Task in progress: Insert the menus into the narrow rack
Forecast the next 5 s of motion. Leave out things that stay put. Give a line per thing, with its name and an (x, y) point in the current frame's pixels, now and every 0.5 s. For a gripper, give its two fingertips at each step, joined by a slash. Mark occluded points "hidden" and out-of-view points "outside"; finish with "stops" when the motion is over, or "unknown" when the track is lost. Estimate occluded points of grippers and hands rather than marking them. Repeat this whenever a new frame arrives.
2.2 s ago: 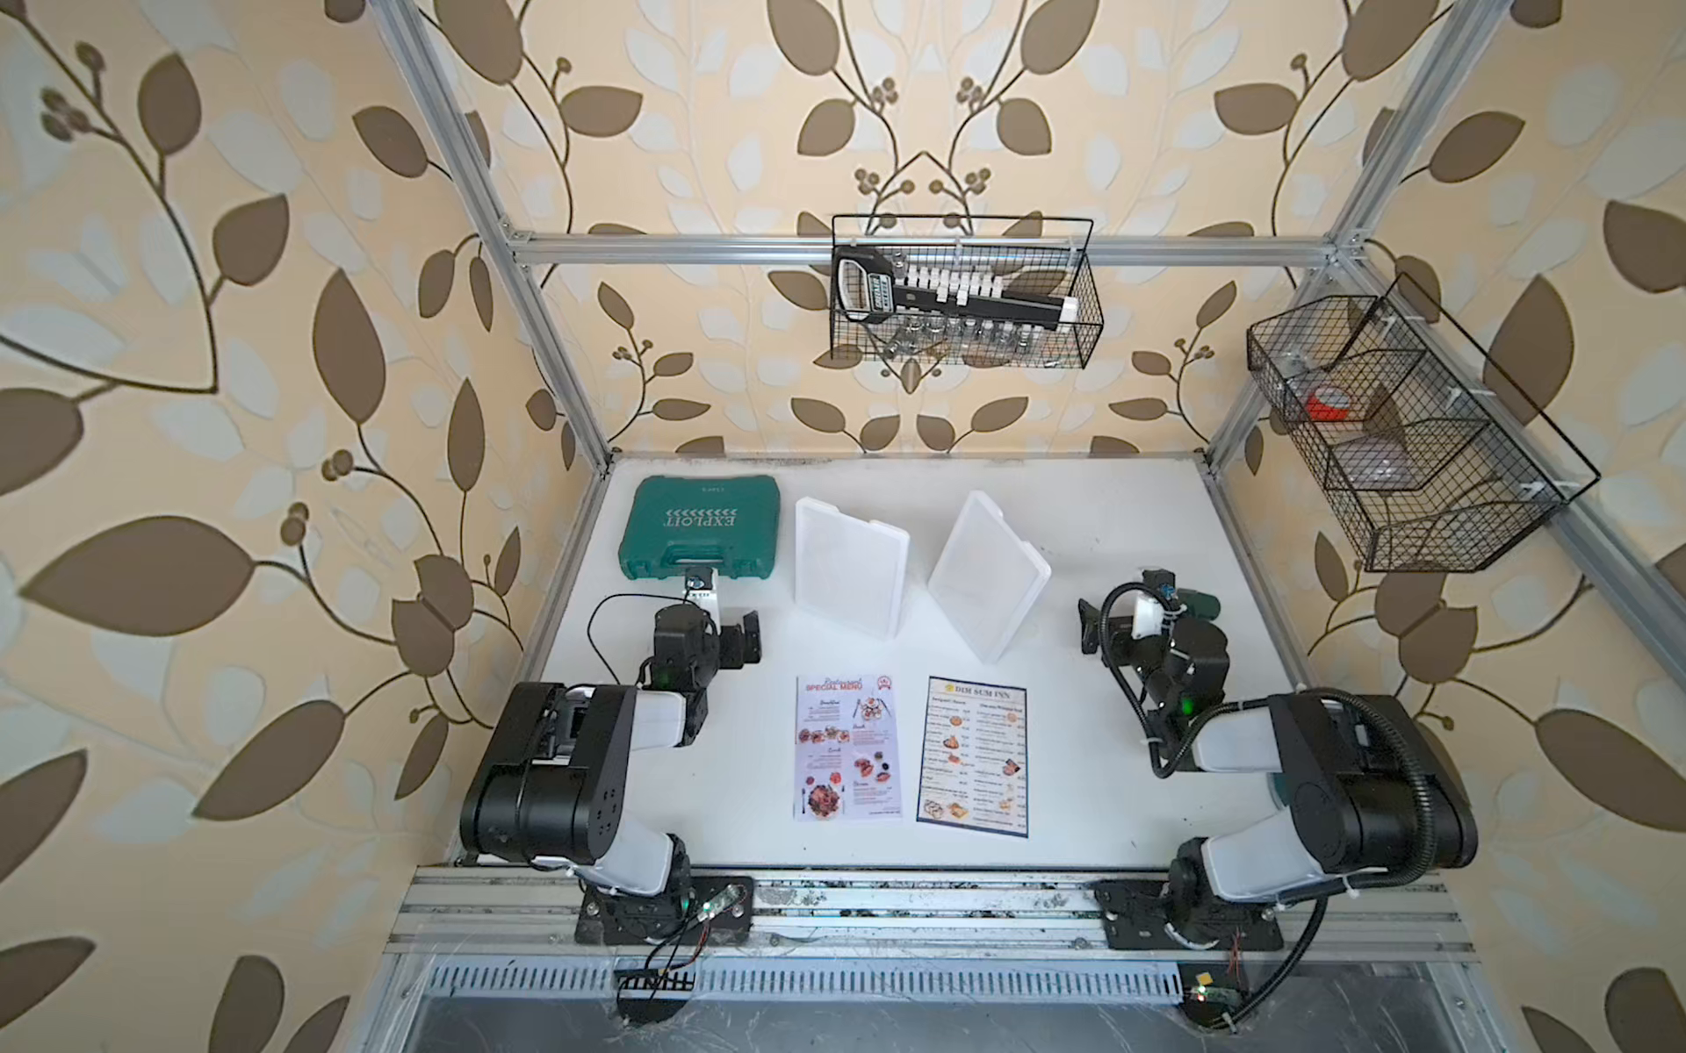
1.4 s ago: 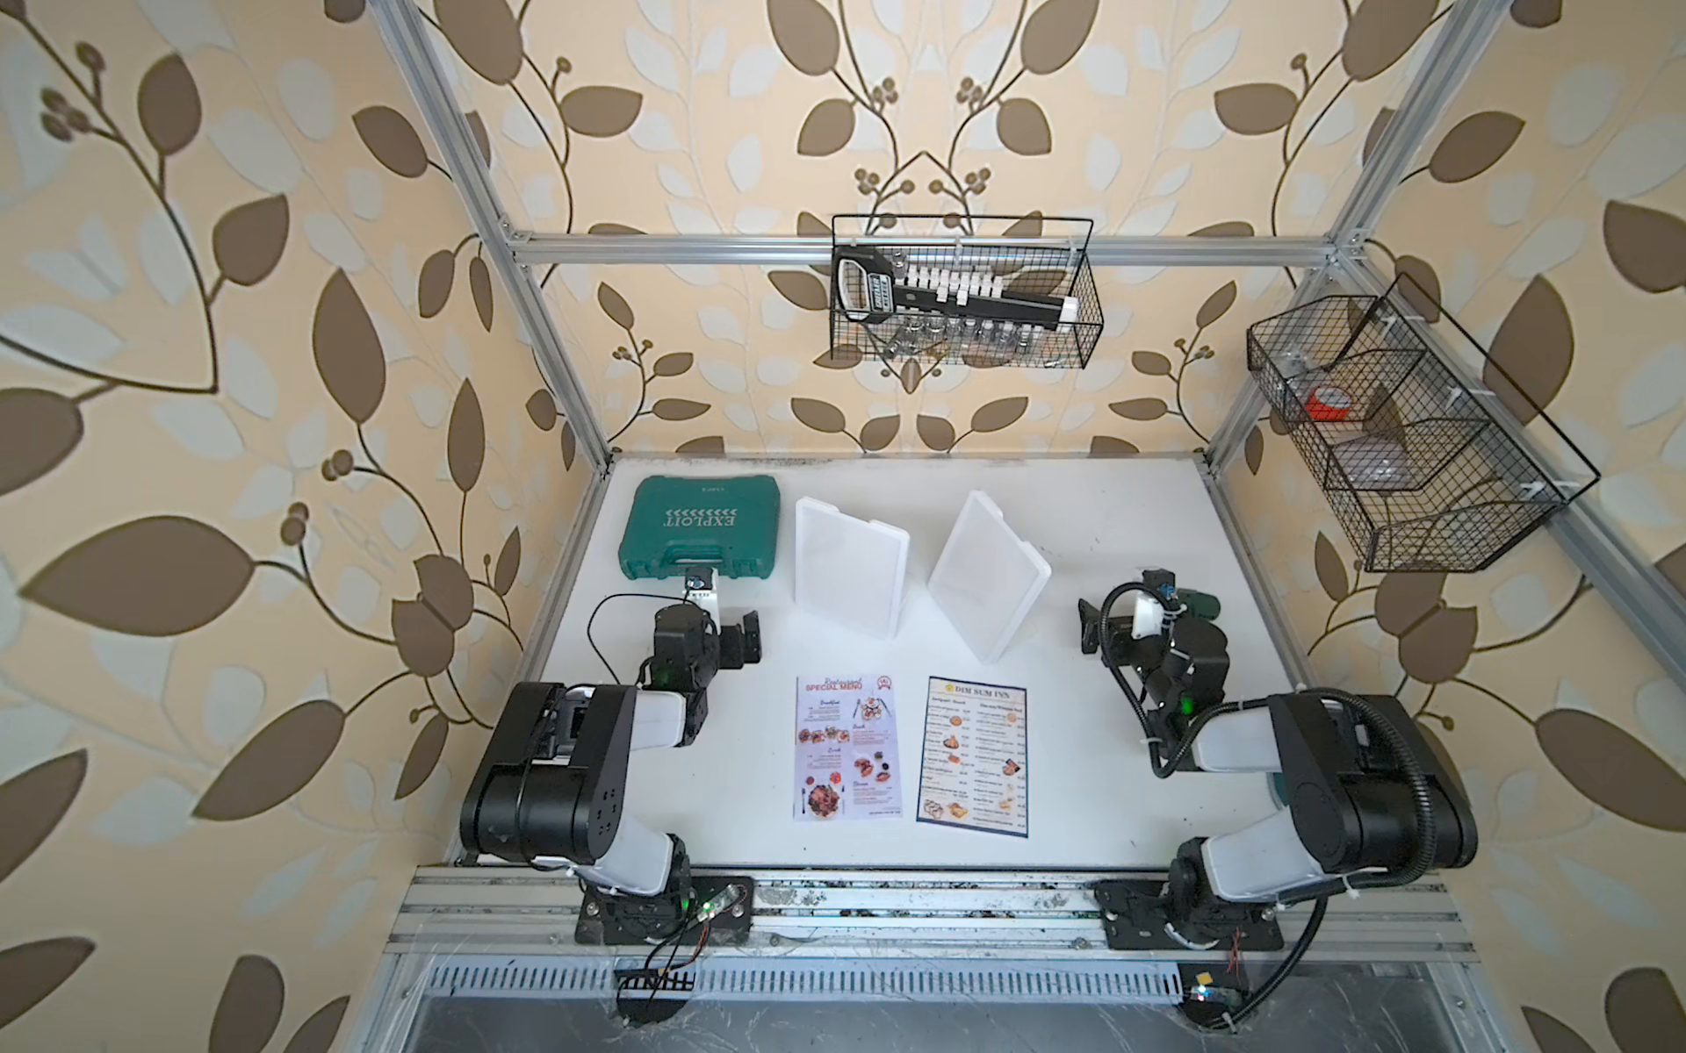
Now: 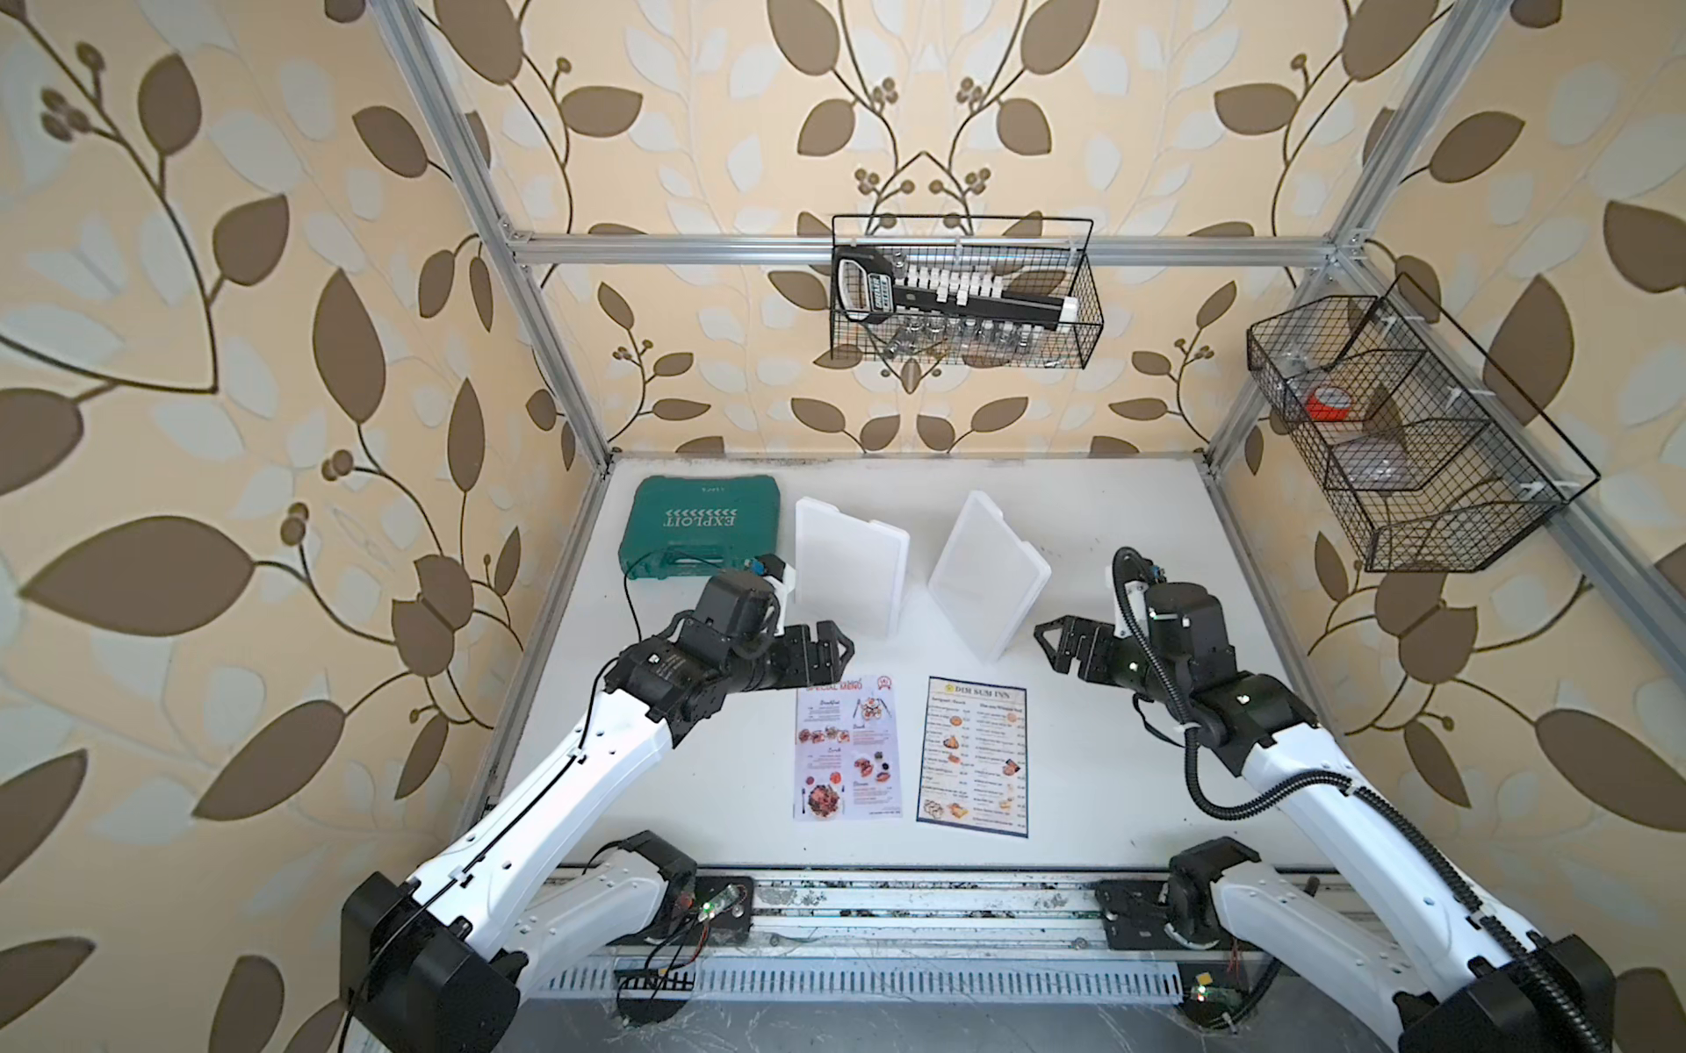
dim sum menu sheet: (975, 756) (975, 756) (975, 756) (975, 756) (978, 751) (982, 745) (985, 745) (988, 744) (991, 743) (990, 724) (981, 667)
robot's left gripper: (788, 655)/(850, 648) (848, 742)/(900, 740) (882, 752)/(926, 752) (901, 763)/(938, 763) (926, 760)/(958, 761) (941, 762)/(973, 762) (945, 765)/(979, 766) (946, 766)/(979, 768) (938, 766)/(974, 769) (924, 708)/(972, 723) (897, 653)/(948, 666)
robot's right gripper: (1038, 631)/(1092, 641) (1019, 709)/(1066, 726) (1014, 724)/(1058, 744) (1009, 731)/(1053, 753) (1001, 729)/(1041, 752) (988, 726)/(1024, 749) (981, 726)/(1017, 748) (975, 735)/(1007, 750) (992, 745)/(1012, 754) (998, 714)/(1015, 720) (988, 655)/(1003, 656)

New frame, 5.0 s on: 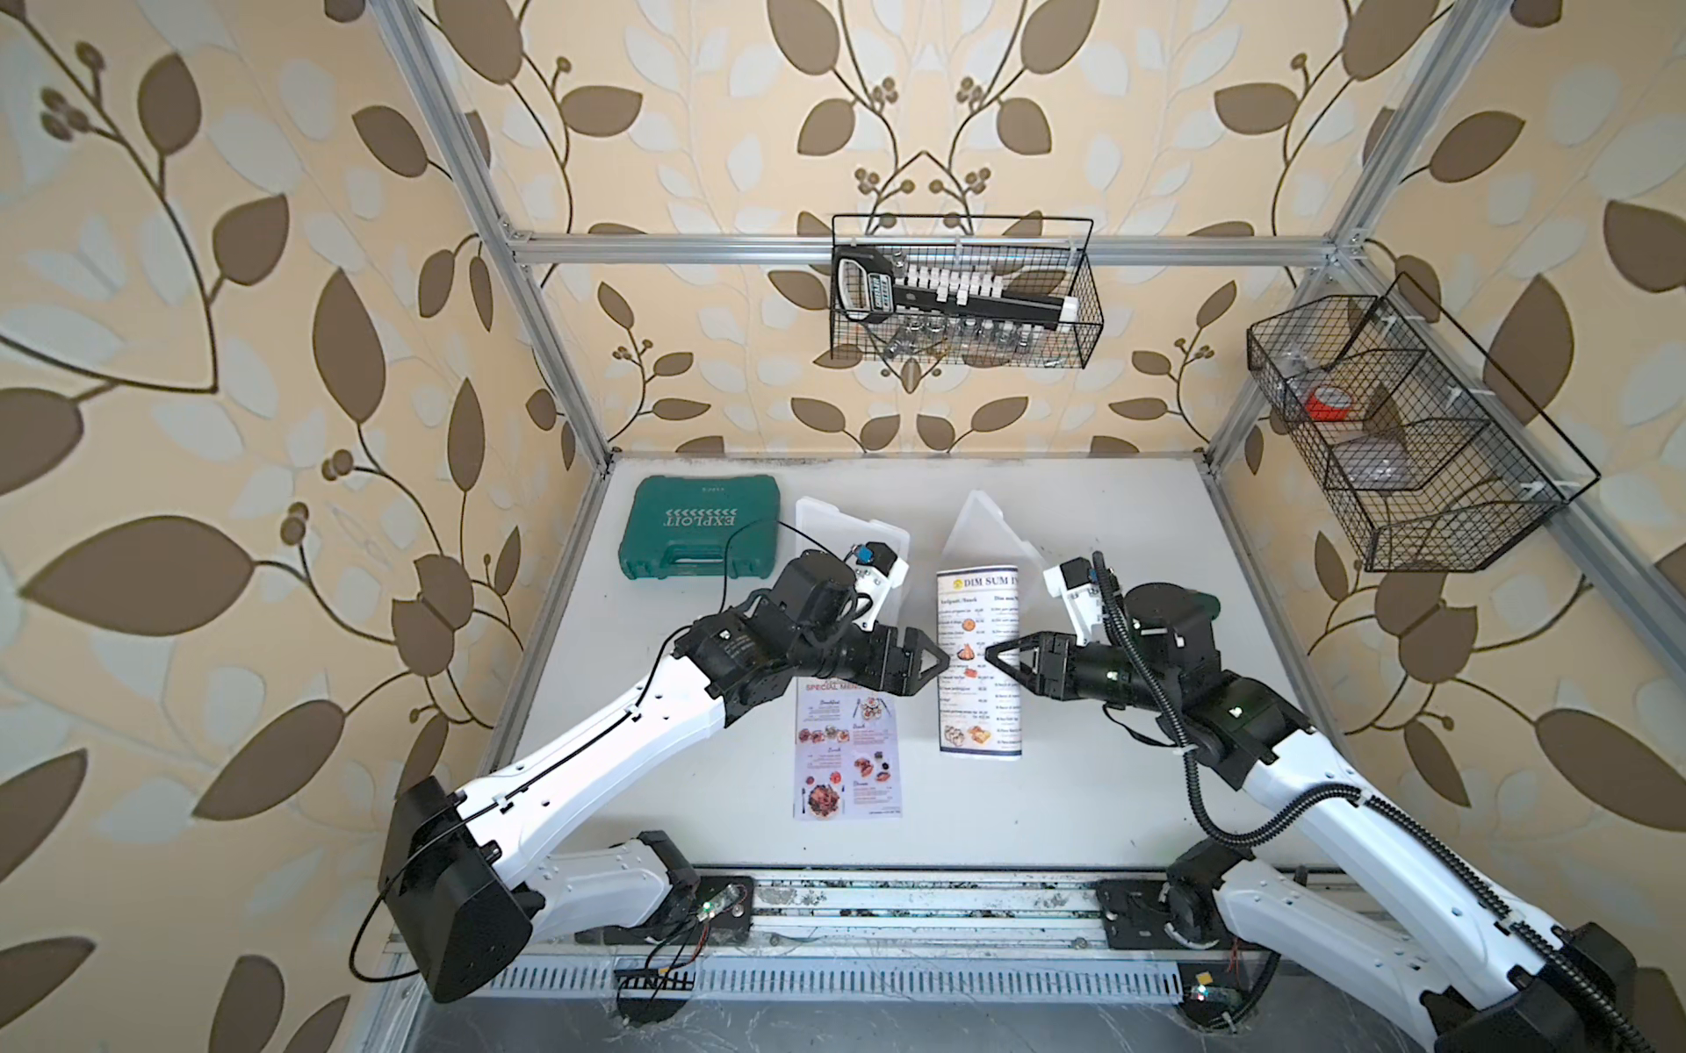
dim sum menu sheet: (980, 663) (972, 650) (968, 647) (964, 647) (964, 650) (964, 642) (960, 620) (953, 599) (952, 605) (957, 603) (966, 603)
robot's left gripper: (897, 651)/(948, 664) (919, 646)/(958, 657) (931, 646)/(958, 652) (930, 649)/(947, 652) (934, 646)/(938, 647) (934, 647)/(935, 647) (938, 610)/(939, 610) stops
robot's right gripper: (987, 654)/(1002, 655) (981, 644)/(993, 643) (977, 639)/(987, 636) (975, 643)/(986, 641) (974, 644)/(986, 643) (973, 643)/(988, 642) (967, 633)/(988, 631) (969, 616)/(975, 610) (970, 614)/(966, 606) (972, 613)/(966, 604) (995, 609)/(991, 603)

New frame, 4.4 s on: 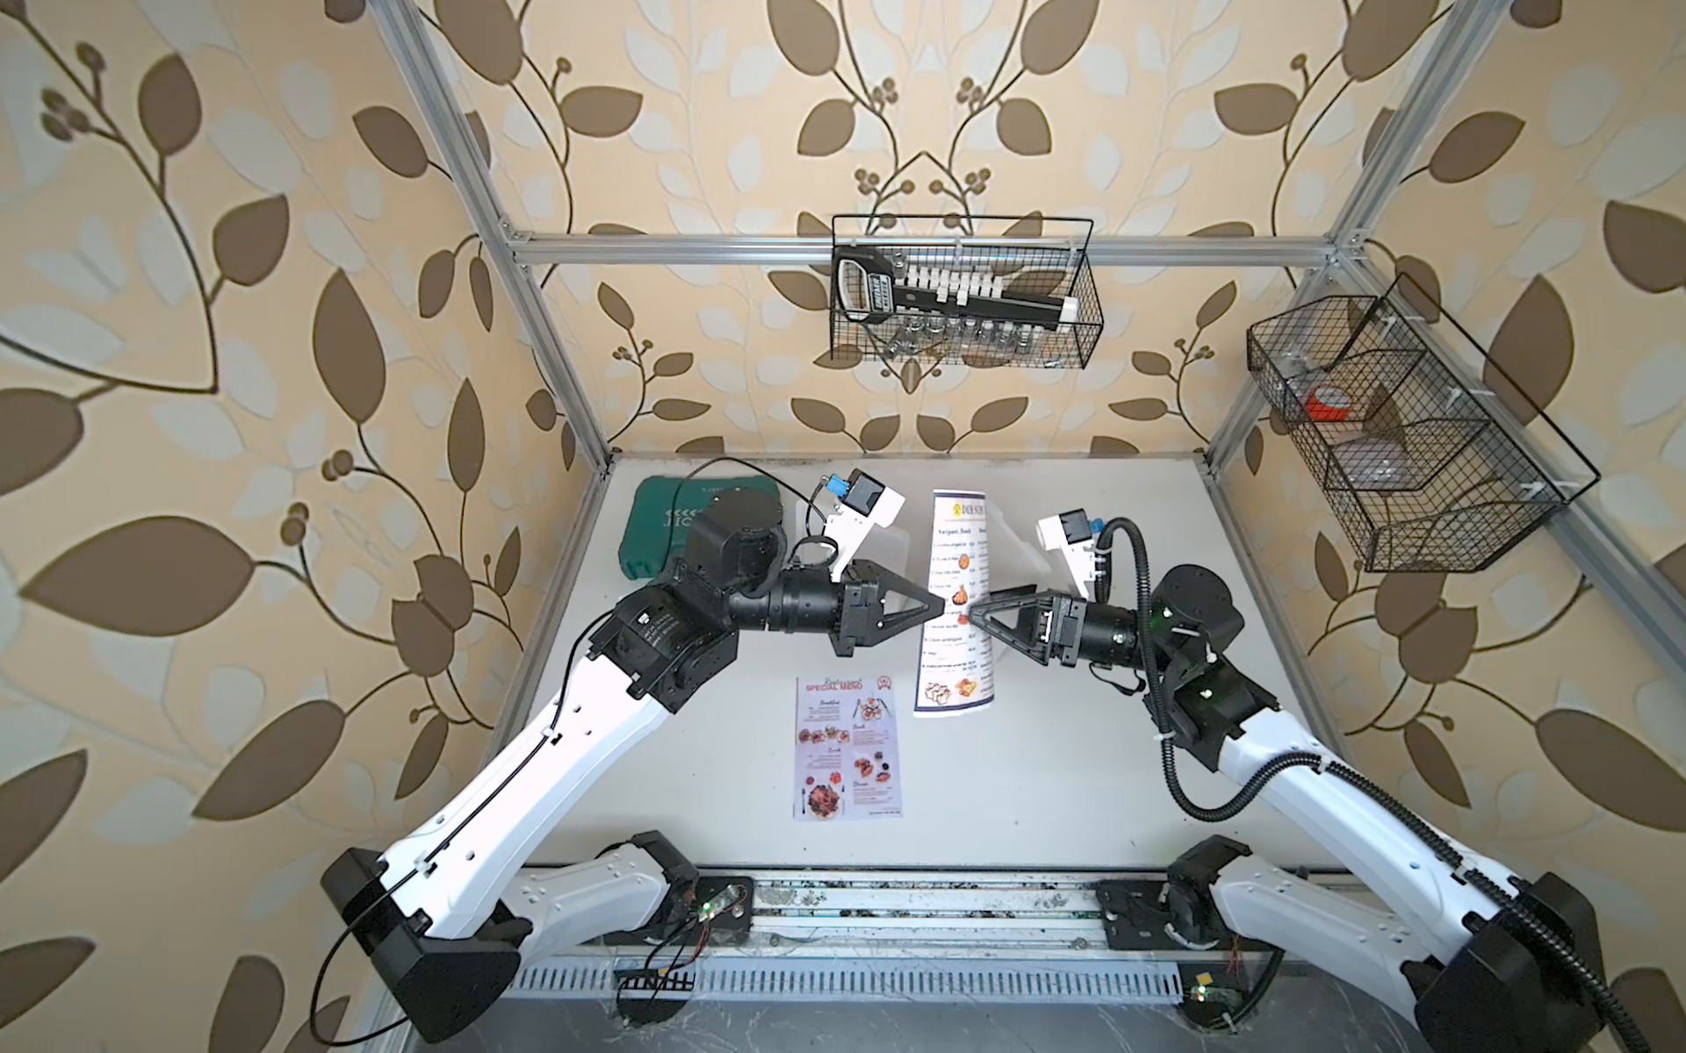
dim sum menu sheet: (956, 603) (964, 603) (972, 603) (975, 598) (980, 600) (979, 600) (978, 599) (980, 597) (980, 596) (982, 590) (989, 571)
robot's right gripper: (971, 613)/(965, 604) (994, 607)/(990, 601) (997, 620)/(997, 613) (1000, 621)/(1003, 616) (1004, 608)/(1007, 605) (1006, 609)/(1009, 606) (1006, 599)/(1009, 595) (1006, 603)/(1008, 600) (1007, 602)/(1007, 602) (1008, 602)/(1009, 602) (1009, 580)/(1009, 579)

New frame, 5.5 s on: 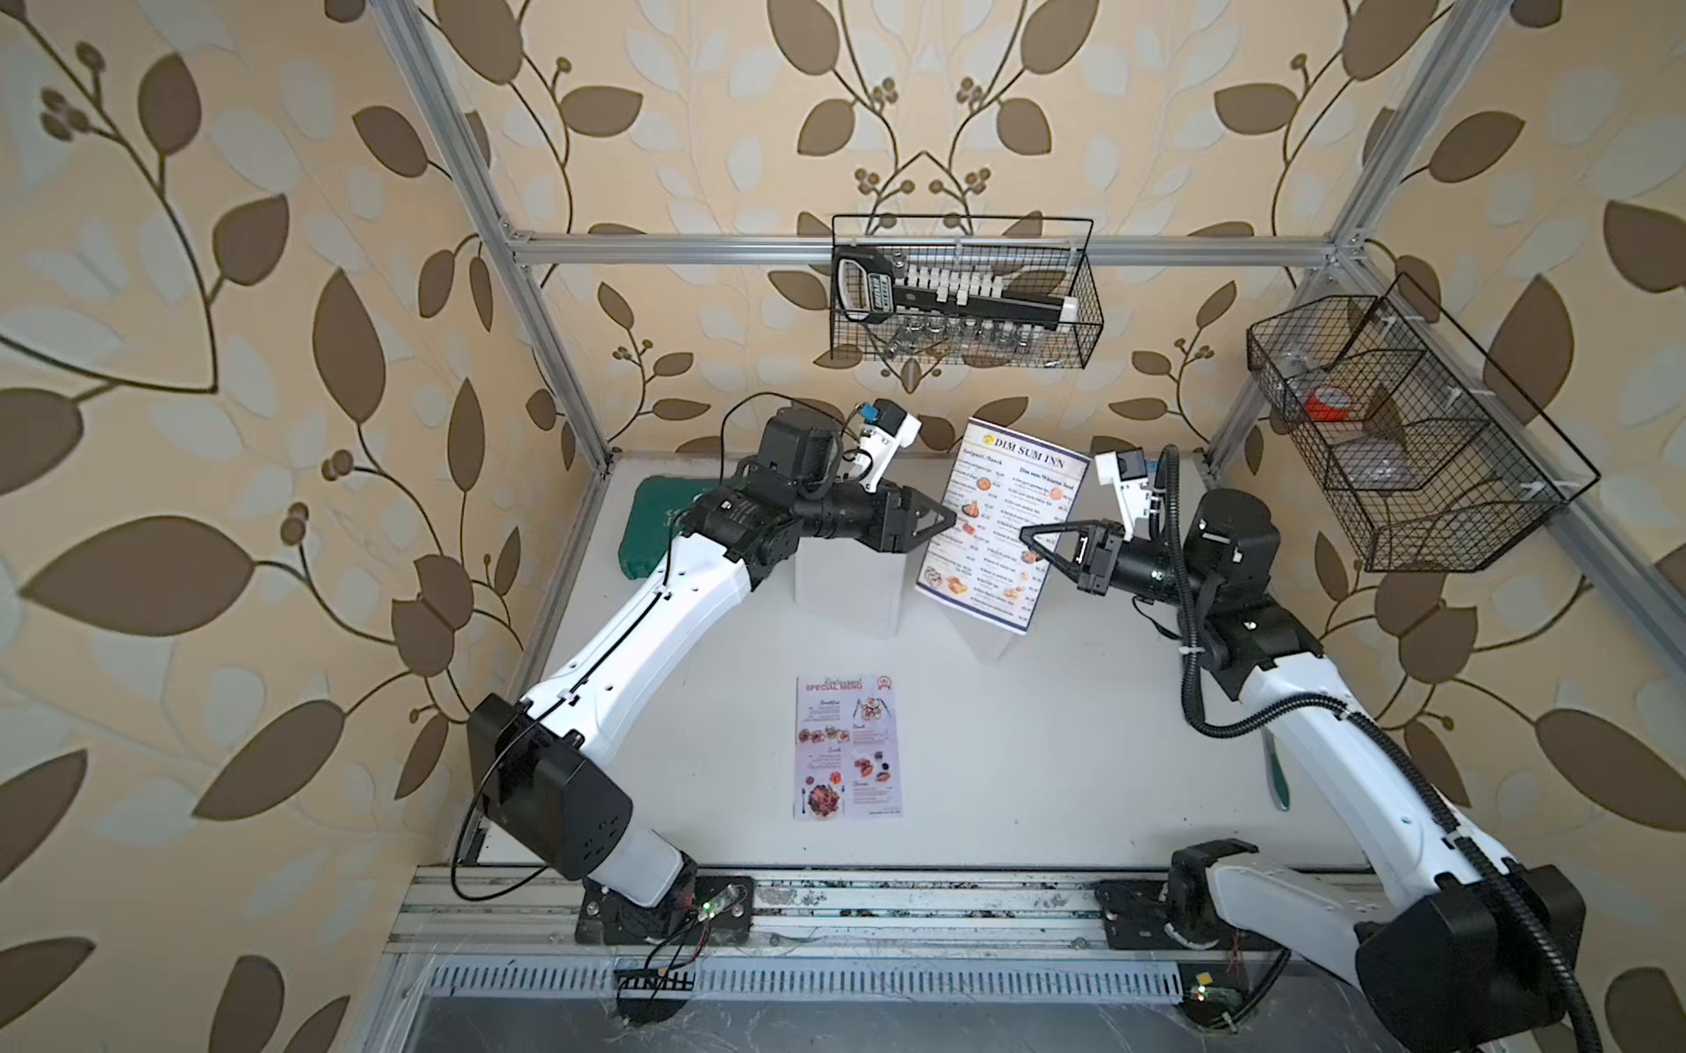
dim sum menu sheet: (1001, 524) (1024, 481) (1047, 438) (1056, 434) (1062, 440) (1055, 442) (1049, 442) (1050, 445) (1052, 448) stops
robot's left gripper: (928, 509)/(953, 519) (940, 449)/(962, 453) (921, 502)/(945, 506) (924, 525)/(953, 533) (922, 532)/(953, 540) (915, 537)/(948, 547) stops
robot's right gripper: (1022, 533)/(1022, 533) (1028, 461)/(1029, 461) (1048, 435)/(1049, 434) (1060, 447)/(1062, 447) (1059, 447)/(1060, 447) (1040, 451)/(1041, 451) (1040, 451)/(1041, 450) (1042, 451)/(1043, 451) (1045, 454)/(1047, 454) (1046, 455)/(1047, 455) (1054, 465)/(1055, 466)

